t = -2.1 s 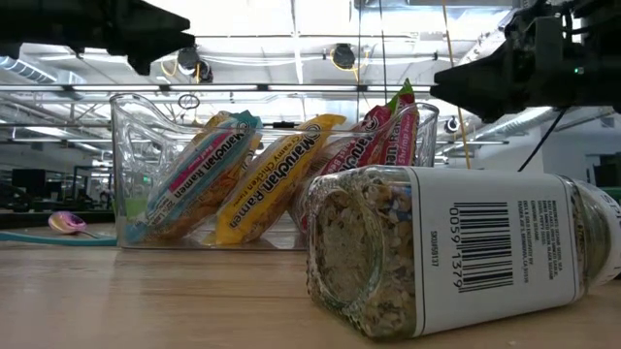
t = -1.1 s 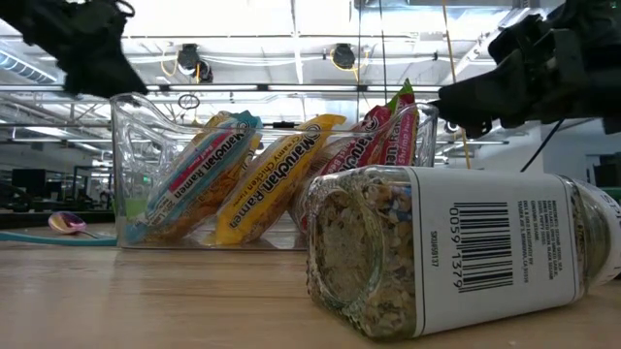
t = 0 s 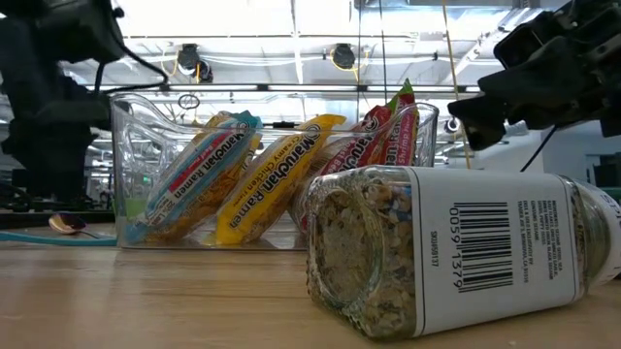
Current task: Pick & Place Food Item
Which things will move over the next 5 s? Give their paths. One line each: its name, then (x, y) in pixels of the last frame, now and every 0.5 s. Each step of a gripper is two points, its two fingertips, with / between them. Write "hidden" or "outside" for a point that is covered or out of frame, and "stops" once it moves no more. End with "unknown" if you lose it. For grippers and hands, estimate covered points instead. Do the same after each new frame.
iridescent spoon with blue handle: (95, 231) (95, 231) (103, 232) (109, 161) (208, 82) (312, 48) (348, 44) (367, 44) (386, 44) (379, 46) (381, 41)
clear bin of ramen packets: (275, 173) (275, 173) (281, 173) (294, 173) stops
teal utensil handle: (58, 239) (58, 239) (58, 244) (43, 248) stops
robot's left gripper: (73, 199)/(85, 195) (67, 217)/(78, 217) (66, 225)/(67, 224) (86, 123)/(86, 123) (179, 32)/(179, 32) (273, 31)/(273, 31) (332, 11)/(332, 11) (346, 1)/(346, 1) outside outside outside
robot's right gripper: (476, 84)/(449, 106) (492, 80)/(460, 104) (487, 88)/(458, 111) (487, 86)/(457, 109) (463, 30)/(434, 55) (386, 6)/(372, 30) (366, 0)/(355, 26) outside/(350, 23) (354, 12)/(354, 14) (355, 5)/(355, 5) (356, 2)/(356, 2)

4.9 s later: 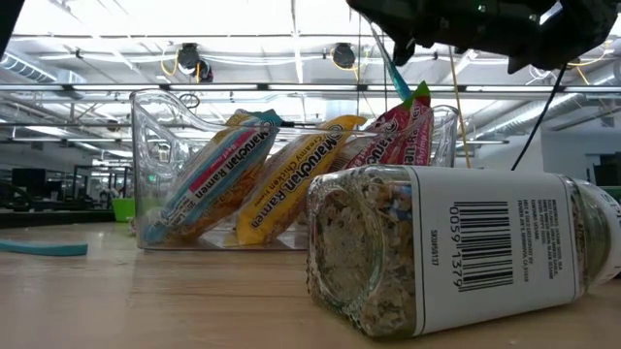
iridescent spoon with blue handle: (378, 43) (393, 37) (402, 14) (439, 5) (436, 3) (423, 4) (420, 4) (420, 5) (403, 6) (366, 11) (308, 40)
robot's left gripper: outside outside (352, 48)/(358, 40) (394, 14)/outside outside outside (418, 5)/outside (418, 10)/outside (424, 0)/outside (376, 0)/outside (281, 37)/(281, 37)
robot's right gripper: (355, 4)/(355, 4) outside outside outside outside outside outside outside outside outside outside

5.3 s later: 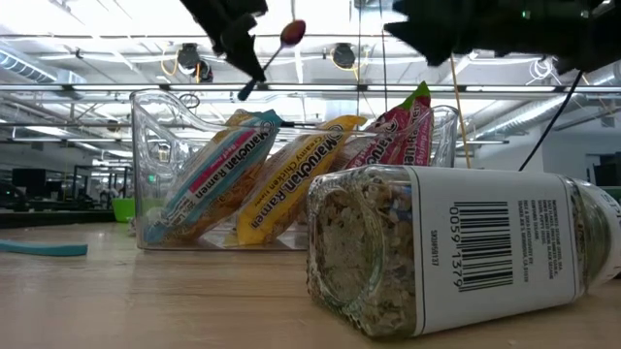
iridescent spoon with blue handle: (274, 58) (291, 114) hidden hidden hidden hidden hidden hidden hidden hidden hidden
robot's left gripper: (265, 78)/(265, 78) (270, 127)/(270, 127) (284, 160)/(284, 160) (282, 183)/(282, 184) (282, 188)/(282, 188) (280, 205)/(280, 205) (283, 205)/(283, 206) (280, 169)/(280, 169) (280, 60)/(277, 48) (241, 58)/(238, 47) (209, 36)/(203, 21)
robot's right gripper: (394, 0)/(385, 20) (394, 39)/(385, 56) (395, 61)/(386, 74) (391, 65)/(384, 77) (389, 61)/(383, 73) (389, 62)/(383, 73) (390, 66)/(385, 77) (391, 68)/(385, 79) (394, 80)/(388, 91) (426, 79)/(417, 95) (429, 86)/(421, 98)

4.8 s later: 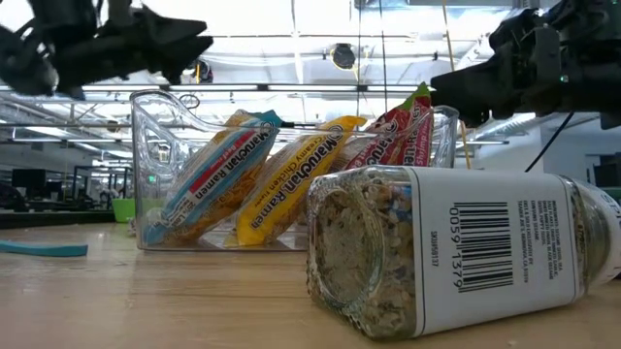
robot's left gripper: (217, 38)/(211, 24) (215, 36)/(207, 21) (227, 24)/(215, 5) (258, 78)/(256, 65) (265, 70)/(263, 57) (266, 65)/(265, 52) (263, 40)/(266, 26) (263, 46)/(267, 28) (261, 17)/outside stops
robot's right gripper: (430, 81)/(421, 96) (426, 86)/(420, 96) (426, 71)/(421, 80) (426, 73)/(421, 81) (419, 86)/(412, 92) (477, 115)/(463, 118) (566, 114)/(581, 130) outside outside outside outside

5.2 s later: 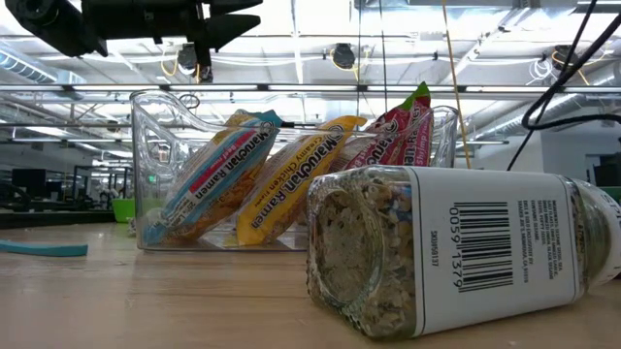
iridescent spoon with green handle: hidden hidden hidden hidden hidden (551, 176) (511, 116) (455, 26) (458, 1) (452, 2) (445, 2)
robot's left gripper: (261, 17)/outside (261, 17)/outside (262, 15)/outside outside outside outside outside outside outside outside outside
robot's right gripper: outside outside outside outside outside (618, 200)/(619, 200) (516, 151)/(516, 151) (461, 31)/(461, 31) outside outside outside

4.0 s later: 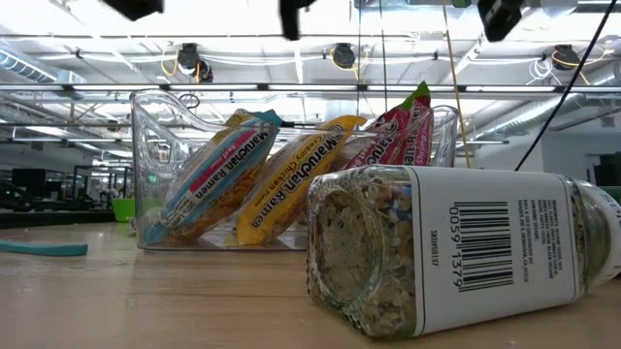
iridescent spoon with green handle: (458, 1) (452, 2) (445, 2) (439, 3) (436, 3) (432, 3) (403, 12) (355, 50) (307, 88) hidden hidden
robot's left gripper: outside outside outside outside outside outside outside (331, 28)/(331, 28) (306, 95)/(306, 95) (296, 127)/(296, 127) (290, 169)/(290, 169)
robot's right gripper: outside outside outside outside outside outside outside (457, 13)/(436, 47) (497, 41)/(467, 73) (486, 90)/(462, 108) (460, 140)/(443, 150)

